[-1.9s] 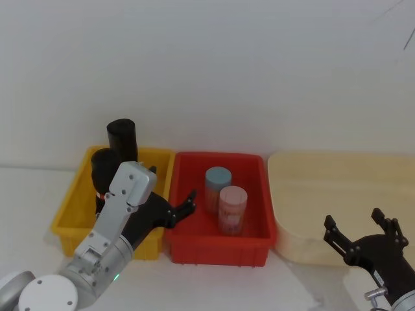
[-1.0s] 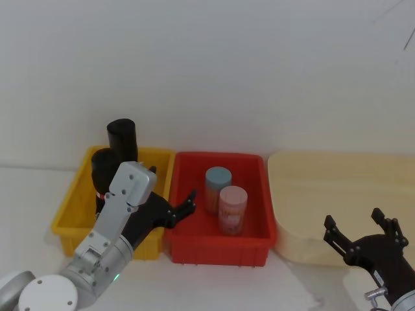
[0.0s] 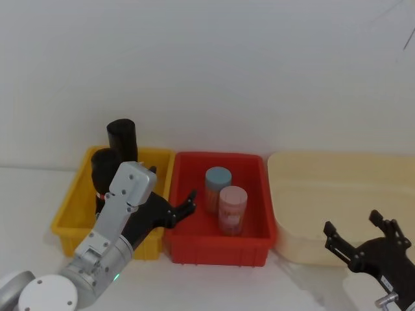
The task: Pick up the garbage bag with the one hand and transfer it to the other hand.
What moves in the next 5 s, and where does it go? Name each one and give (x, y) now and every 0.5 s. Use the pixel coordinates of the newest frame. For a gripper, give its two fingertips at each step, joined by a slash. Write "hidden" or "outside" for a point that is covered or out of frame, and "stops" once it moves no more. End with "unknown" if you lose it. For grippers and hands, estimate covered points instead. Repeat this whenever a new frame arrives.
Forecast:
pink-lidded toothpick jar: (232, 210) (232, 210) (232, 210) (232, 210) (232, 210) (232, 210) (232, 210) (231, 210) (227, 211) (231, 202) (265, 164)
robot's right gripper: (326, 226)/(370, 213) (292, 226)/(332, 208) (254, 219)/(291, 198) (231, 211)/(266, 189) (217, 212)/(250, 187) (214, 208)/(246, 183) (211, 207)/(242, 182) (207, 210)/(237, 185) (207, 209)/(232, 188) (211, 204)/(232, 186) (244, 156)/(269, 140)

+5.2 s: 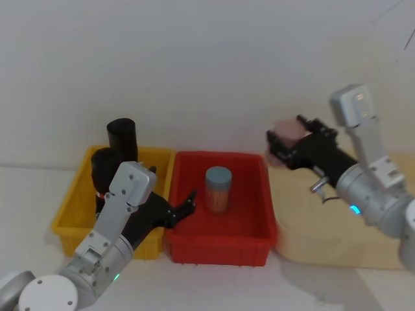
pink-lidded toothpick jar: (285, 143) (312, 169) (315, 191) (319, 193) stops
black garbage bag roll: (109, 189) (109, 189) (109, 189) (109, 189) (109, 189) (109, 189) (109, 189) (109, 189) (110, 188) (114, 184) (122, 173)
robot's left gripper: (157, 165)/(196, 189) (157, 165)/(196, 189) (157, 165)/(196, 189) (159, 165)/(197, 189) (157, 175)/(196, 199) (122, 188)/(165, 208) (85, 179)/(130, 195) (84, 168)/(125, 184) (104, 160)/(135, 173) (116, 159)/(133, 167) (127, 148)/(140, 154)
robot's right gripper: (269, 134)/(296, 119) (310, 135)/(349, 115) (326, 158)/(364, 136) (332, 165)/(369, 142) (334, 167)/(371, 144) stops

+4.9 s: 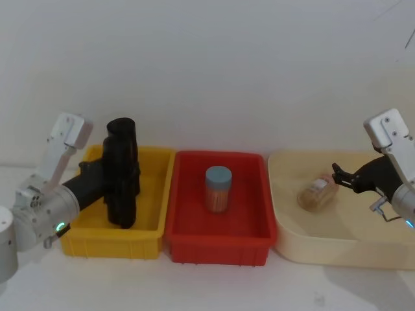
black garbage bag roll: (119, 181) (132, 143) (154, 126) (186, 119) (211, 118) (228, 119) (233, 119) stops
robot's left gripper: (123, 155)/(137, 162) (138, 111)/(151, 118) (160, 100)/(173, 108) (196, 93)/(208, 101) (221, 91)/(233, 98) (238, 93)/(250, 100) (243, 94)/(255, 101) stops
robot's right gripper: (334, 167)/(371, 145) (334, 167)/(371, 145) (334, 167)/(371, 145) (334, 167)/(371, 145) (334, 167)/(371, 145) (333, 168)/(370, 145) (318, 167)/(353, 141) (281, 174)/(311, 143) (248, 174)/(276, 146) (238, 158)/(267, 137) (227, 153)/(256, 135)

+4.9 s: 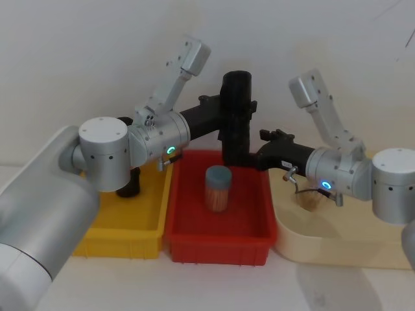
black garbage bag roll: (236, 120) (236, 120) (236, 120) (246, 119) (256, 118) (275, 119) (326, 131) (368, 161) (392, 176) (397, 178) (396, 188)
robot's left gripper: (245, 94)/(257, 101) (245, 94)/(257, 101) (245, 94)/(257, 101) (244, 93)/(259, 102) (238, 89)/(266, 106) stops
robot's right gripper: (231, 153)/(260, 134) (216, 153)/(244, 134) (208, 146)/(235, 130) (210, 142)/(227, 132) (217, 139)/(234, 129) (253, 138)/(272, 129) (311, 146)/(331, 138) (364, 164)/(398, 151) (385, 171)/outside (389, 173)/outside (380, 176)/outside

